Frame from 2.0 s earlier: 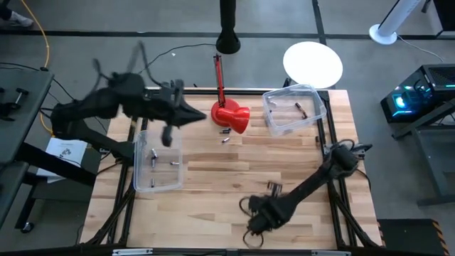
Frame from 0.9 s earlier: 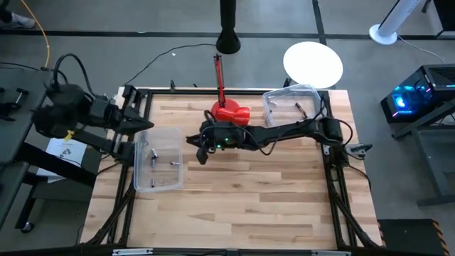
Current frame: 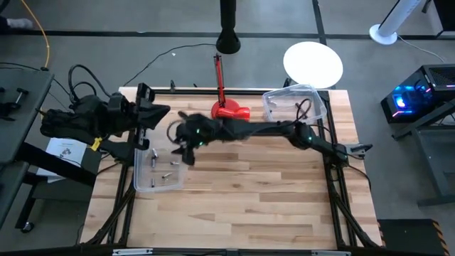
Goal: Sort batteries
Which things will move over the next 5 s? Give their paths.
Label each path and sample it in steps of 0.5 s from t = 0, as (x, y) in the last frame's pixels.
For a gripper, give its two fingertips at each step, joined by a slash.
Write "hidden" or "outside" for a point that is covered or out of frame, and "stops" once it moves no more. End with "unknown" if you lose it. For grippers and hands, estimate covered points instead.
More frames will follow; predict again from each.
clear rectangular plastic bin: (159, 160) (159, 160) (159, 160) (159, 160) (159, 160) (159, 160) (159, 160) (159, 160) (159, 160) (163, 147) (167, 135)
silver and black battery: hidden (225, 140) hidden (225, 140) hidden hidden (196, 196) hidden hidden (186, 188) (186, 188)
silver and black battery: (154, 153) (154, 153) (154, 153) (154, 153) (154, 153) (154, 153) (154, 153) (154, 153) (154, 153) (159, 143) (170, 131)
silver and black battery: (153, 162) (153, 162) (153, 162) (153, 162) (153, 162) (153, 162) (153, 162) (153, 162) (153, 162) (157, 152) (160, 143)
silver and black battery: (175, 163) (175, 163) (175, 163) (175, 163) (175, 163) (175, 163) (175, 163) (175, 163) (175, 163) (178, 158) (181, 152)
robot's left gripper: (168, 108)/(168, 108) (185, 96)/(185, 98) (222, 139)/(223, 145) (223, 141)/(226, 147) (225, 139)/(228, 144) (220, 149)/(220, 149) (210, 147)/(210, 147) (202, 180)/(202, 180) (165, 216)/(165, 216) (162, 180)/(162, 180) (176, 174)/(176, 174)
robot's right gripper: (172, 151)/(174, 142) (225, 131)/(226, 121) (261, 126)/(268, 119) (264, 124)/(271, 117) (264, 124)/(271, 118) (263, 124)/(270, 117) (262, 124)/(269, 118) (253, 141)/(257, 132) (247, 147)/(250, 137) (242, 145)/(247, 137) (243, 155)/(248, 146)

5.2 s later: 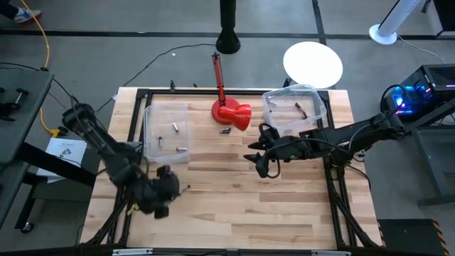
silver and black battery: (186, 188) hidden hidden hidden hidden hidden hidden hidden hidden hidden (176, 145)
silver and black battery: (181, 149) (182, 144) (182, 140) (183, 139) (183, 139) (183, 139) hidden hidden hidden hidden (183, 139)
robot's left gripper: (180, 195)/(180, 195) (187, 187)/(188, 192) (182, 189)/(185, 196) (193, 180)/(193, 181) (166, 135)/(167, 135) (182, 127)/(189, 131) (201, 131)/(205, 137) (200, 132)/(204, 138) (196, 124)/(200, 130) (189, 125)/(191, 131) (187, 125)/(189, 132)
robot's right gripper: (244, 156)/(248, 147) (246, 155)/(250, 146) (248, 156)/(252, 146) (248, 156)/(252, 146) (244, 149)/(249, 140) (242, 123)/(249, 118) (258, 113)/(258, 112) (241, 144)/(241, 144) (219, 135)/(219, 135) (222, 132)/(222, 132) (220, 123)/(220, 123)

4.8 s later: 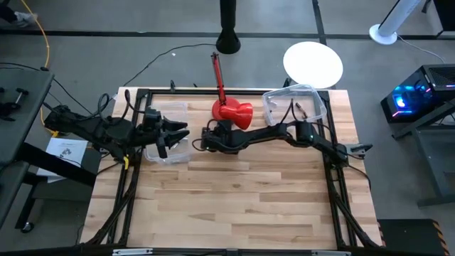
robot's left gripper: (187, 125)/(189, 131) (187, 125)/(189, 132) (187, 125)/(189, 131) (186, 123)/(189, 130) (189, 125)/(191, 132) (193, 127)/(196, 134) (192, 125)/(196, 131) (191, 122)/(195, 128) (192, 113)/(196, 120) (221, 119)/(224, 125) (223, 124)/(227, 129)
robot's right gripper: (218, 125)/(218, 125) (221, 124)/(221, 124) (220, 131)/(220, 131) (224, 134)/(224, 134) (259, 166)/(259, 166) (259, 177)/(258, 173) (263, 177)/(260, 170) (262, 174)/(261, 173) (283, 117)/(284, 116) (287, 103)/(294, 100) (275, 102)/(282, 98)

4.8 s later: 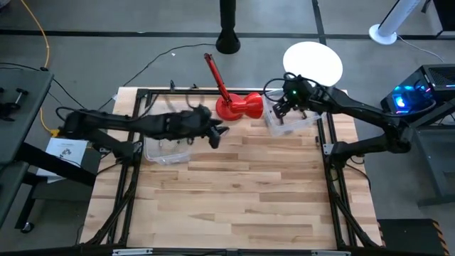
robot's left gripper: (223, 122)/(227, 127) (221, 127)/(225, 132) (223, 128)/(226, 133) (224, 135)/(224, 135) (224, 128)/(224, 129) (184, 127)/(184, 127) (197, 127)/(197, 127) (204, 120)/(204, 120) (207, 118)/(207, 118) stops
robot's right gripper: (278, 102)/(285, 97) (274, 102)/(282, 99) (273, 102)/(281, 101) (273, 103)/(281, 101) (272, 102)/(279, 99) (268, 103)/(275, 100) (283, 155)/(289, 150) (315, 183)/(317, 182) (323, 185)/(323, 185) (325, 179)/(325, 179) (329, 181)/(329, 181)

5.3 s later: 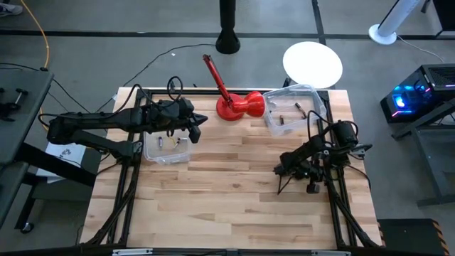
robot's right gripper: (329, 181)/(329, 181) (318, 179)/(318, 179) (325, 179)/(325, 179) (326, 181)/(326, 181) (323, 183)/(323, 183) (319, 186)/(319, 186) (331, 188)/(331, 188) (328, 183)/(328, 183) (321, 173)/(321, 173) (299, 163)/(299, 163) (291, 155)/(291, 155)

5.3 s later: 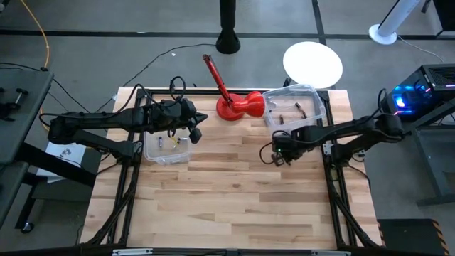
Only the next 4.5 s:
robot's left gripper: (207, 116)/(207, 116) (206, 118)/(206, 118) (181, 106)/(181, 106) (155, 91)/(155, 91) (164, 93)/(164, 93) (155, 90)/(155, 90) (160, 91)/(160, 91) (177, 87)/(177, 87) (226, 106)/(226, 106) (233, 91)/(233, 91)
robot's right gripper: (286, 159)/(288, 158) (276, 162)/(283, 159) (279, 168)/(280, 167) (223, 139)/(223, 139) (171, 132)/(172, 131) (176, 128)/(179, 122) (232, 128)/(233, 120) (285, 118)/(292, 113) (292, 118)/(292, 118) (285, 114)/(285, 114)

